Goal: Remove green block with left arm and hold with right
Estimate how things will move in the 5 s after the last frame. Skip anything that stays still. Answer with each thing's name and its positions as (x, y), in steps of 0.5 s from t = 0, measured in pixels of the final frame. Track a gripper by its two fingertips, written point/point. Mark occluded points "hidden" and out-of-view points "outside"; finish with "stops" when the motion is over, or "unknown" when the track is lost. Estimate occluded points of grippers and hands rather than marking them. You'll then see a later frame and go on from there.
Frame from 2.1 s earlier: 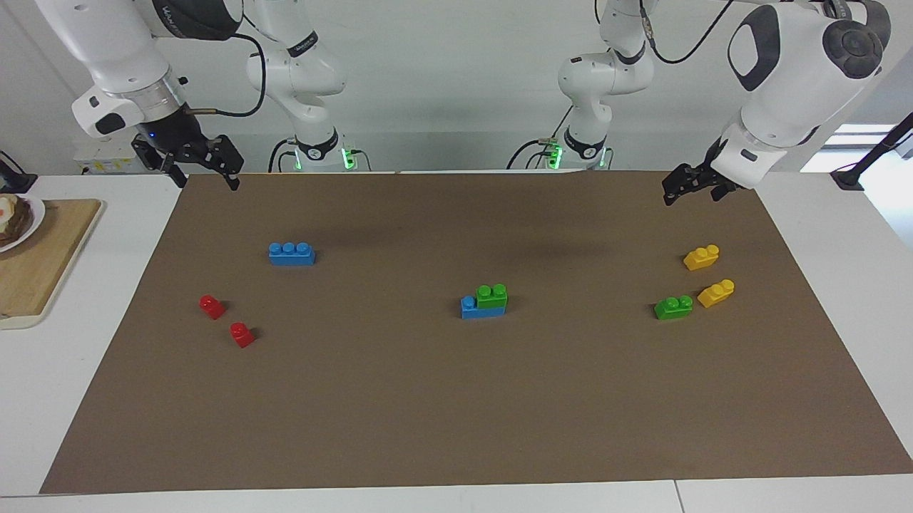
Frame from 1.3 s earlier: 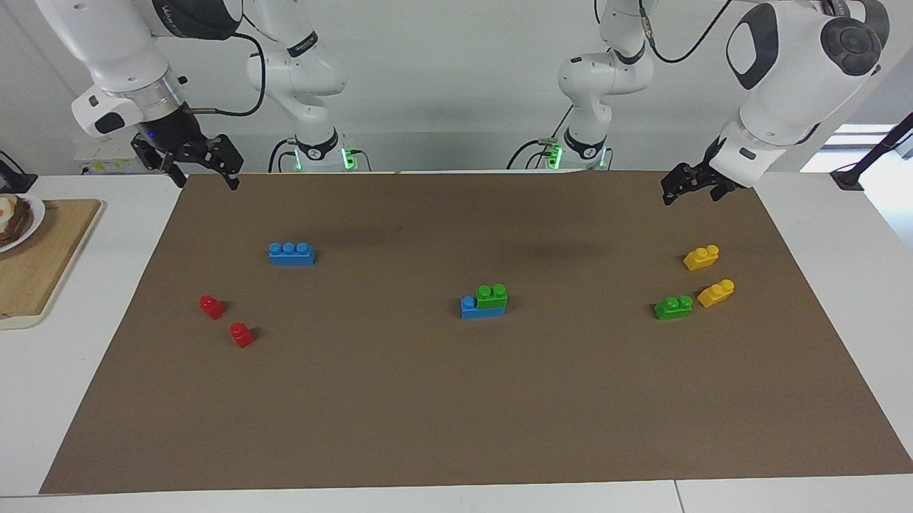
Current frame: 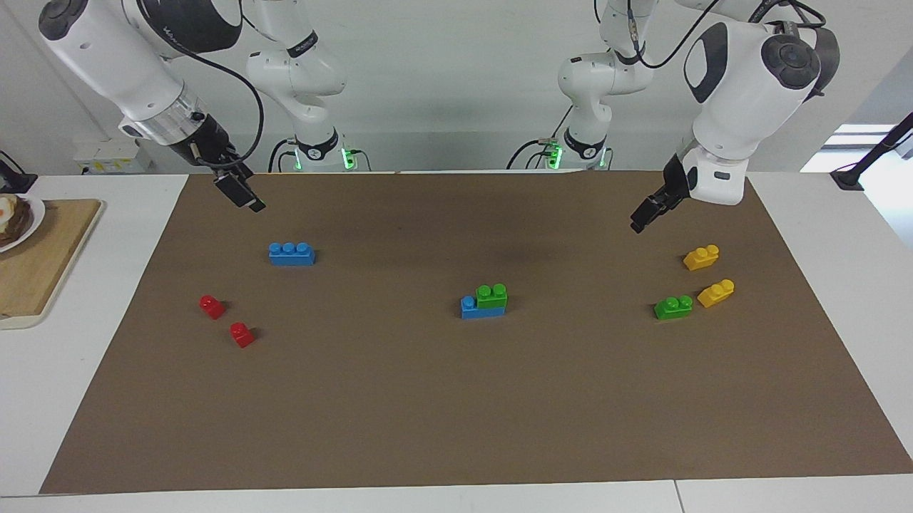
robot's left gripper: (639, 229)/(669, 207) (620, 256)/(629, 221) (568, 271)/(564, 233) (521, 289)/(513, 251) (500, 303)/(491, 267) (494, 305)/(484, 270) (495, 306)/(485, 272) stops
robot's right gripper: (249, 178)/(260, 207) (293, 196)/(295, 231) (328, 218)/(328, 256) (359, 240)/(358, 277) (385, 257)/(384, 293) (408, 268)/(407, 304) (429, 272)/(428, 307) (441, 279)/(440, 314) (452, 283)/(453, 318) (459, 286)/(460, 321) (465, 290)/(466, 323)

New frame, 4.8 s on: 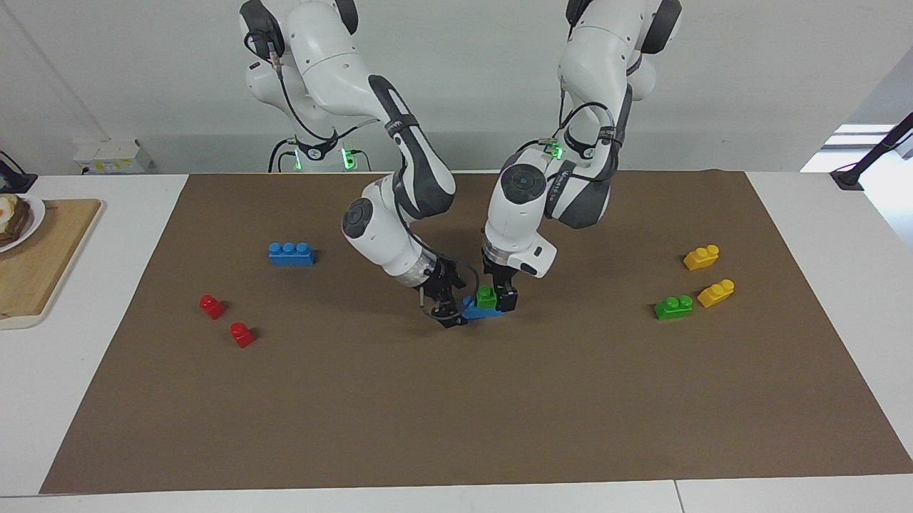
green block: (492, 298) (492, 298) (492, 298) (491, 299) (491, 300) (491, 301) (493, 298) (505, 285) (546, 264) (597, 242) (637, 233)
long blue block: (482, 308) (482, 308) (483, 308) (484, 309) (484, 310) (484, 311) (486, 308) (486, 308) (463, 314) (386, 319) (325, 317)
robot's left gripper: (501, 309)/(489, 275) (501, 308)/(489, 275) (500, 307)/(488, 274) (500, 307)/(488, 274) (500, 307)/(487, 274) (498, 307)/(488, 278) (499, 303)/(495, 290) (511, 292)/(508, 278) (552, 273)/(553, 259) (598, 245)/(607, 234) (644, 241)/(656, 236)
robot's right gripper: (463, 289)/(464, 323) (465, 291)/(467, 324) (469, 296)/(470, 322) (470, 305)/(470, 317) (470, 306)/(470, 318) (470, 306)/(470, 318) (471, 305)/(471, 317) (472, 305)/(472, 317) (452, 310)/(452, 323) (356, 320)/(356, 335) (315, 315)/(314, 329)

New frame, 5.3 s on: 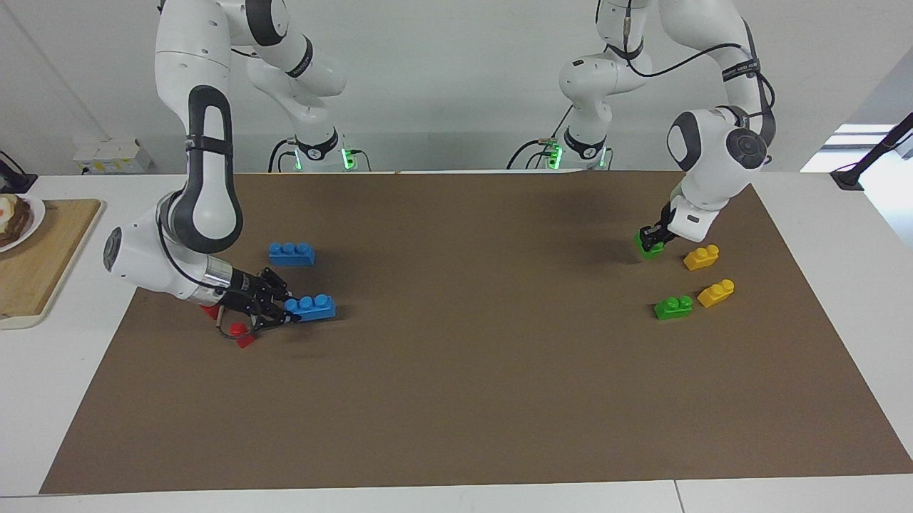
robot's left gripper: (647, 249)/(659, 245) (641, 258)/(653, 254) (641, 259)/(653, 256) (633, 260)/(659, 254) (641, 259)/(674, 251) (660, 247)/(696, 239) (671, 228)/(710, 220) (676, 225)/(716, 218) (680, 213)/(720, 206) (671, 211)/(712, 206) (674, 205)/(718, 200)
robot's right gripper: (300, 306)/(299, 319) (293, 304)/(291, 317) (295, 307)/(293, 320) (294, 297)/(290, 326) (286, 281)/(282, 317) (277, 251)/(290, 280) (247, 212)/(282, 226) (222, 199)/(269, 201) (208, 200)/(257, 200) (200, 198)/(250, 199) (200, 198)/(250, 199)

